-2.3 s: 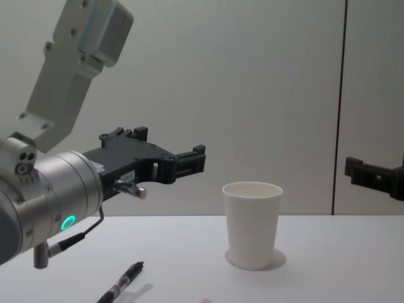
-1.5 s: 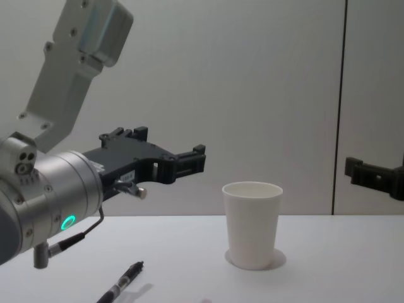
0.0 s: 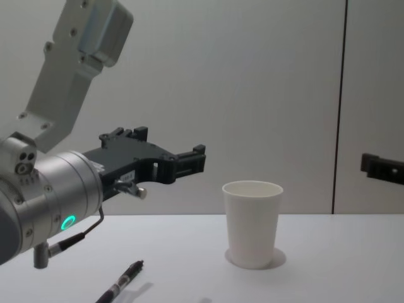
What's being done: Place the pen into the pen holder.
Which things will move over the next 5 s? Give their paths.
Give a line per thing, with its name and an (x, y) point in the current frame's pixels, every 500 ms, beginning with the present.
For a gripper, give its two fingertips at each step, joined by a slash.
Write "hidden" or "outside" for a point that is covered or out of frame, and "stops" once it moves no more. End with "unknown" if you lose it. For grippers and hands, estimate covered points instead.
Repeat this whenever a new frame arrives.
right gripper: (365, 162)/(403, 157) (378, 166)/(403, 162) (385, 174)/(403, 172) (390, 188)/(403, 187) (394, 205)/(403, 205) outside outside outside (393, 242)/(403, 243) (396, 249)/(403, 250) (398, 255)/(403, 257)

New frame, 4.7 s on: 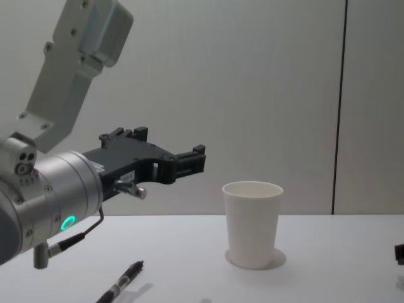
black marker with red ends: hidden hidden hidden hidden hidden hidden (400, 194) (384, 172) (352, 141) (326, 129) (303, 123)
right gripper: (397, 253)/(403, 254) (398, 257)/(403, 258) outside outside outside outside (382, 177)/(393, 173) (359, 147)/(371, 142) (328, 115)/(341, 110) (304, 103)/(318, 97) (284, 98)/(298, 91)

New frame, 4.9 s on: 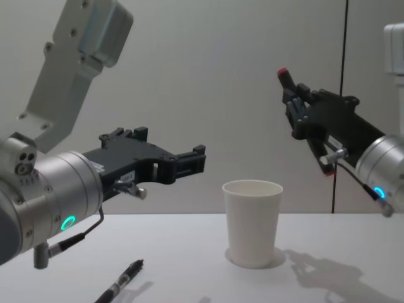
black marker with red ends: (306, 122) (288, 125) (270, 127) (257, 139) (252, 167) (246, 194) (243, 211) stops
right gripper: (287, 97)/(301, 90) (270, 100)/(284, 93) (254, 102)/(267, 96) (242, 106)/(257, 100) (239, 111)/(258, 104) (236, 116)/(259, 108) (237, 120)/(265, 112) (242, 122)/(277, 115) (248, 125)/(290, 117) (270, 129)/(315, 121) (305, 140)/(352, 132)

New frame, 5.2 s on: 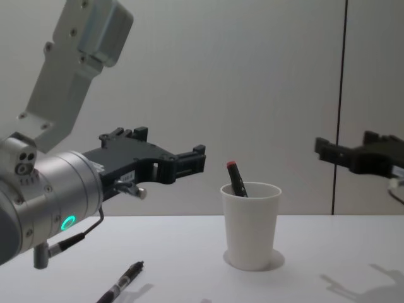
left gripper: (142, 134)/(201, 153) (142, 134)/(201, 153) (142, 134)/(201, 153) (141, 135)/(200, 155) (136, 145)/(195, 165) (127, 170)/(184, 192) (119, 200)/(173, 225) (109, 221)/(161, 250) (98, 238)/(149, 266) (89, 252)/(139, 277) (88, 259)/(137, 279)
right gripper: (319, 145)/(369, 138) (357, 165)/(403, 157) (376, 174)/(403, 167) (383, 176)/(403, 169) stops

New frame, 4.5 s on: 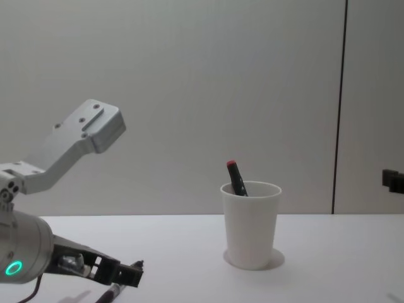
black ballpoint pen: (116, 288) (116, 288) (116, 288) (116, 288) (116, 288) (116, 288) (114, 289) (111, 288) (104, 273) (106, 244) (118, 201)
left gripper: (89, 252)/(140, 276) (88, 258)/(138, 279) (87, 265)/(136, 281) (88, 269)/(135, 285) (93, 276)/(131, 290) (110, 286)/(119, 291) (109, 287)/(115, 291) (106, 285)/(112, 289) (101, 269)/(108, 273) (102, 243)/(109, 247) (111, 201)/(119, 205)

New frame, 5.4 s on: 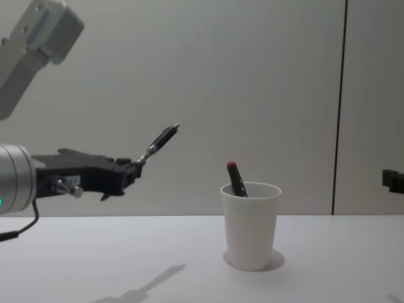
black ballpoint pen: (140, 162) (179, 139) (217, 131) (242, 133) (259, 133) (273, 135) (289, 140) (296, 143) stops
left gripper: (129, 165)/(139, 169) (166, 144)/(176, 148) (204, 137)/(214, 141) (229, 138)/(239, 143) (246, 138)/(256, 144) (260, 141)/(270, 146) (274, 147)/(284, 153) (281, 151)/(291, 157) (283, 152)/(294, 158) stops
right gripper: (386, 177)/(403, 170) (386, 177)/(403, 170) (386, 177)/(403, 170) (386, 177)/(403, 170) (386, 177)/(403, 170) (386, 177)/(403, 170) (386, 177)/(403, 170) (386, 177)/(403, 170) (386, 175)/(403, 169) (383, 164)/(403, 162) (383, 150)/(403, 153)

